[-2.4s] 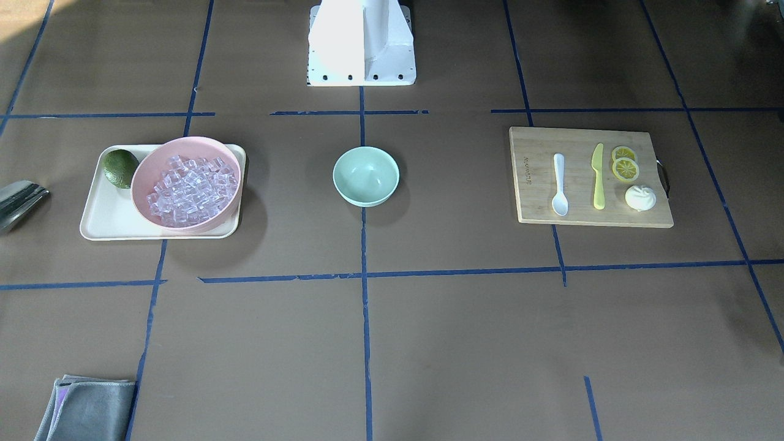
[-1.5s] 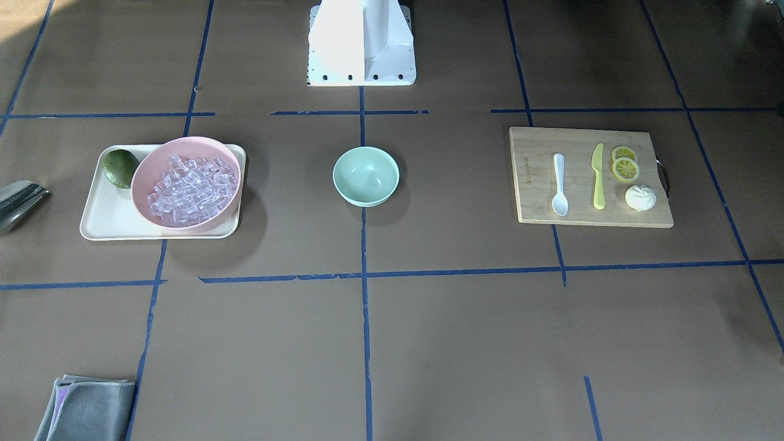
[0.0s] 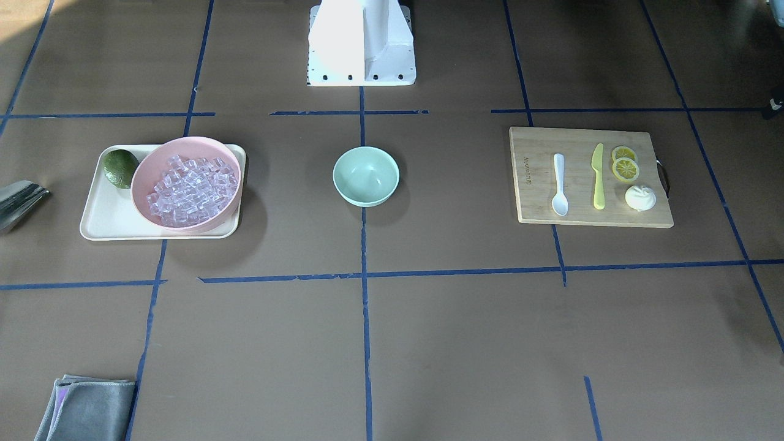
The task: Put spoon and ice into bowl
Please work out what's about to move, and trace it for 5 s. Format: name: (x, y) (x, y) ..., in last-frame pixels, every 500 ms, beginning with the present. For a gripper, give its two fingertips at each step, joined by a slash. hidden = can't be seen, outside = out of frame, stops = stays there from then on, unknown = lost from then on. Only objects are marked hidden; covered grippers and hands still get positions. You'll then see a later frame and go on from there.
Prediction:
robot's left gripper: outside/(764, 116) outside/(757, 117) (764, 139)/(721, 130) (731, 148)/(689, 138) (679, 166)/(638, 151) (604, 180)/(563, 168) (586, 189)/(546, 179) (583, 191)/(546, 182) (578, 191)/(547, 184) (571, 190)/(551, 185) (562, 187)/(554, 186)
robot's right gripper: outside outside outside outside (6, 163)/outside stops

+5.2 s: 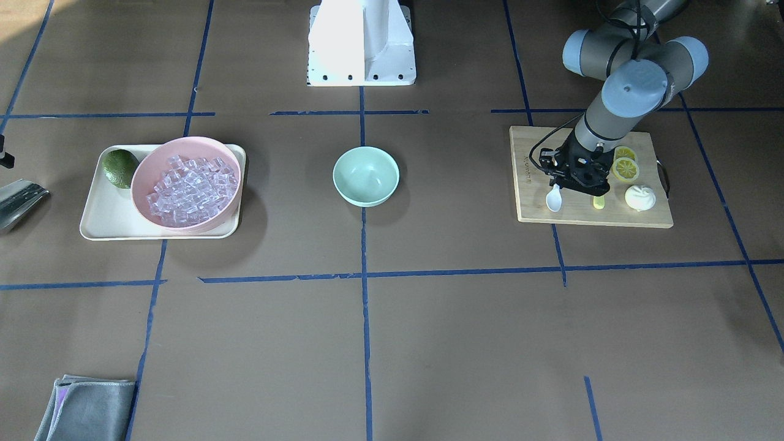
white plastic spoon: (556, 184) (500, 174) (444, 165) (388, 155) (377, 158) (371, 164) stops
robot's left gripper: (557, 185)/(551, 183) (512, 172)/(505, 171) (431, 150)/(424, 150) (385, 153)/(378, 153) (376, 152)/(369, 152) (378, 153)/(358, 153) (379, 154)/(355, 154) (445, 148)/(418, 146) (512, 137)/(481, 135) (525, 136)/(493, 134) (526, 136)/(493, 134)
robot's right gripper: (11, 163)/outside (11, 163)/outside (11, 163)/outside (11, 163)/outside (13, 163)/outside (14, 163)/outside (24, 164)/outside (105, 180)/(58, 186) (212, 190)/(169, 186) (208, 189)/(170, 176) (206, 186)/(169, 172)

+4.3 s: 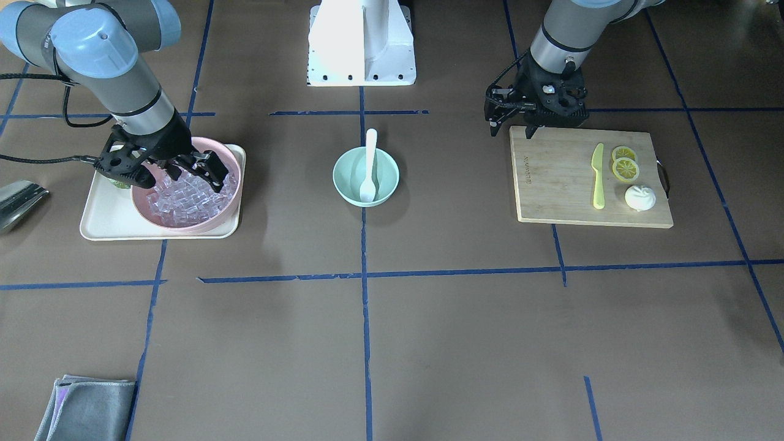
clear ice cube: (196, 179) (196, 178) (195, 177) (195, 176) (220, 156) (289, 149) (342, 152) (350, 164) (359, 176) stops
robot's left gripper: (525, 136)/(492, 134) (526, 136)/(492, 134) (526, 136)/(493, 134) (527, 136)/(493, 134) (527, 136)/(492, 134) (528, 135)/(493, 133) (530, 131)/(495, 128) (532, 129)/(497, 127) (544, 127)/(509, 125) (624, 120)/(585, 117) (757, 123)/(715, 115)
robot's right gripper: (220, 190)/(181, 179) (202, 187)/(165, 173) (212, 182)/(176, 170) (204, 179)/(192, 176) (221, 161)/(210, 159) (310, 136)/(299, 136) (362, 153)/(351, 152) (371, 161)/(353, 160) (352, 170)/(311, 166) (204, 181)/(163, 176) (35, 166)/outside

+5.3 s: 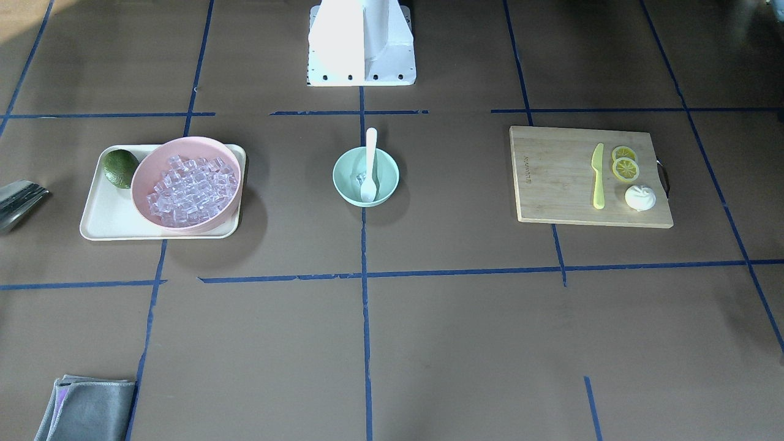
robot's left gripper: outside/(781, 120) outside outside outside outside outside stops

